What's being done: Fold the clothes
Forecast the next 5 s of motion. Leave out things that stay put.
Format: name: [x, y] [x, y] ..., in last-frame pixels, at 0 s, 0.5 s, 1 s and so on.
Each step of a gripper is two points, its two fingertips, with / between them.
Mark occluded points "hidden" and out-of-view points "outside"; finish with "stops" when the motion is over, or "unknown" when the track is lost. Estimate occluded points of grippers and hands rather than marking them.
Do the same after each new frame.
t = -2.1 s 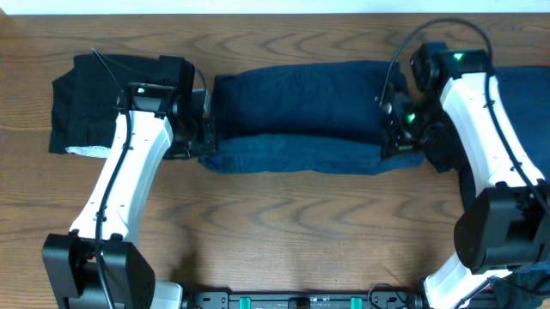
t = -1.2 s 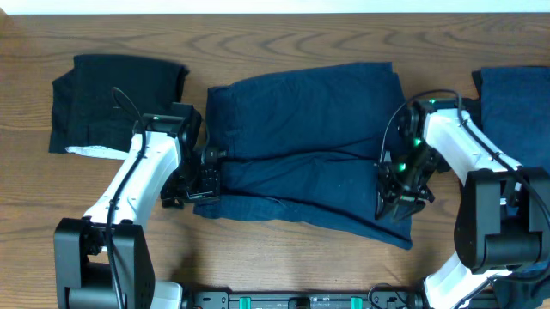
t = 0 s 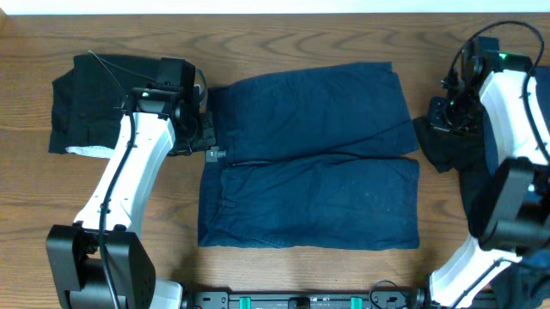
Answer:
navy blue shorts: [309, 160] [309, 160] [309, 160] [310, 160] [310, 158] [311, 156] [312, 155] [311, 155] [311, 154] [310, 148] [308, 142]
robot's left gripper: [197, 143]/[204, 142] [199, 137]/[205, 136] [200, 130]/[206, 129] [204, 130]/[211, 129] [210, 133]/[217, 132] [214, 123]/[220, 123] [212, 112]/[217, 111] [207, 125]/[208, 125] [213, 129]/[214, 129] [216, 108]/[217, 108] [208, 120]/[211, 119]
robot's right gripper: [435, 136]/[435, 136] [439, 144]/[439, 144] [451, 129]/[453, 130] [405, 90]/[405, 90] [370, 115]/[370, 115] [368, 105]/[368, 105] [369, 102]/[369, 102] [369, 103]/[370, 103] [373, 116]/[373, 116] [372, 104]/[372, 104] [370, 104]/[381, 103]

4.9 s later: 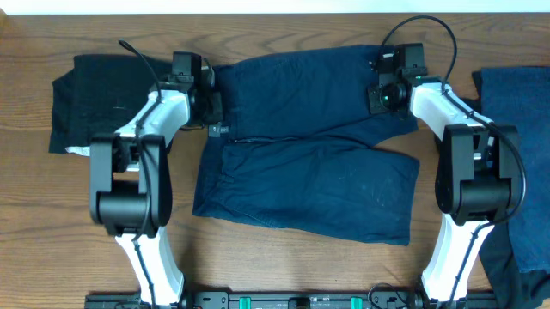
navy blue shorts: [308, 142] [308, 142] [308, 142] [301, 145] [294, 147] [281, 153] [275, 160] [305, 155] [320, 152] [314, 153] [308, 154]
robot's left gripper: [211, 116]/[213, 116] [211, 144]/[227, 140] [226, 153]/[231, 152] [230, 158]/[231, 158] [212, 152]/[213, 152] [195, 166]/[196, 166] [193, 169]/[193, 169] [231, 159]/[232, 159] [237, 148]/[238, 148] [227, 150]/[227, 150] [212, 161]/[221, 161]
robot's right gripper: [369, 101]/[377, 100] [390, 110]/[405, 109] [405, 117]/[416, 118] [406, 121]/[414, 121] [408, 125]/[412, 125] [392, 129]/[392, 129] [377, 144]/[377, 144] [380, 142]/[380, 142] [366, 148]/[366, 148] [351, 156]/[351, 156] [354, 161]/[354, 161]

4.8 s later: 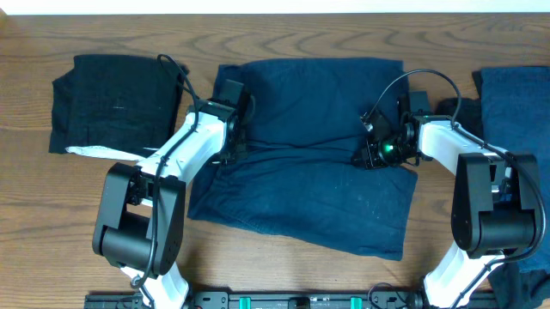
navy blue shorts: [308, 154] [308, 154] [316, 150] [313, 150] [315, 144] [320, 133] stops
robot's left gripper: [220, 157]/[221, 157] [199, 160]/[219, 159] [226, 151]/[227, 150] [240, 166]/[240, 165] [241, 156]/[242, 156] [235, 147]/[236, 146] [226, 122]/[229, 122] [220, 128]/[223, 127] [223, 139]/[226, 139] stops
robot's right gripper: [354, 161]/[354, 161] [354, 160]/[356, 160] [361, 140]/[365, 141] [386, 170]/[386, 170] [400, 153]/[400, 153] [398, 136]/[403, 138] [404, 157]/[419, 164] [410, 204]/[425, 214] [411, 216]/[426, 228] [405, 211]/[436, 240] [396, 216]/[423, 241]

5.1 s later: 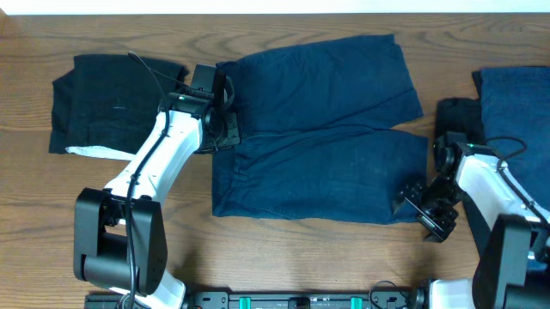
navy blue shorts: [319, 133] [319, 133] [319, 133] [319, 134] [319, 134] [319, 134] [319, 134] [320, 133] [323, 124] [323, 102] [324, 95]
robot's left gripper: [222, 141]/[226, 141] [222, 141]/[226, 141] [222, 141]/[226, 140] [212, 157]/[226, 154] [211, 206]/[228, 200] [212, 219]/[234, 210] [218, 218]/[233, 211] [222, 215]/[232, 210] [222, 198]/[226, 196] [226, 148]/[227, 148] [224, 107]/[224, 107]
robot's right gripper: [396, 213]/[424, 239] [399, 192]/[427, 220] [401, 201]/[416, 216] [409, 208]/[409, 208] [409, 208]/[409, 208] [409, 209]/[409, 209] [409, 209]/[409, 209] [409, 210]/[409, 210] [419, 184]/[419, 184] [432, 125]/[432, 125] [422, 91]/[422, 91]

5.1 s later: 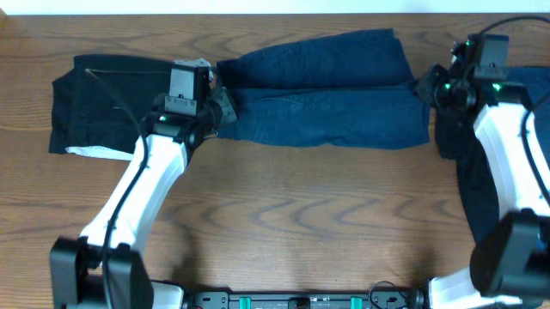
navy blue shorts: [325, 94] [323, 88] [321, 85] [318, 82] [318, 82] [316, 82] [313, 113] [306, 129] stops
robot's left gripper: [224, 104]/[224, 103] [225, 77]/[225, 76] [219, 83]/[231, 77] [207, 77]/[240, 66] [228, 104]/[230, 103] [228, 114]/[231, 113] [220, 152]/[223, 152] [220, 172]/[221, 172] [224, 123]/[225, 123] [231, 115]/[232, 115] [216, 110]/[216, 110]
robot's right gripper: [419, 84]/[419, 84] [407, 55]/[407, 55] [385, 59]/[389, 61] [374, 53]/[408, 61] [393, 88]/[393, 88] [382, 106]/[382, 106] [393, 146]/[393, 146] [398, 156]/[398, 156] [383, 97]/[383, 97] [352, 92]/[352, 92] [356, 87]/[359, 86]

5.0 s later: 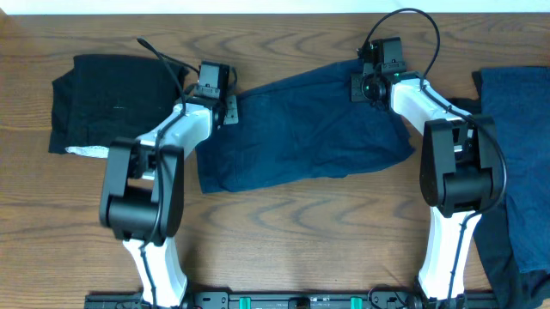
robot's left gripper: [216, 110]/[216, 110] [203, 98]/[203, 98] [196, 115]/[197, 114] [201, 132]/[202, 132] [199, 134]/[204, 133] [188, 139]/[215, 133] [192, 152]/[217, 146] [192, 153]/[218, 145] [192, 154]/[219, 145] [192, 154]/[219, 145] [198, 152]/[224, 143]
robot's right gripper: [356, 87]/[359, 86] [358, 85]/[362, 85] [376, 102]/[376, 102] [379, 120]/[379, 120] [402, 162]/[402, 162] [397, 161]/[402, 162] [343, 110]/[354, 110] [320, 111]/[320, 111] [292, 119]/[292, 119] [293, 126]/[293, 126] [294, 135]/[294, 135]

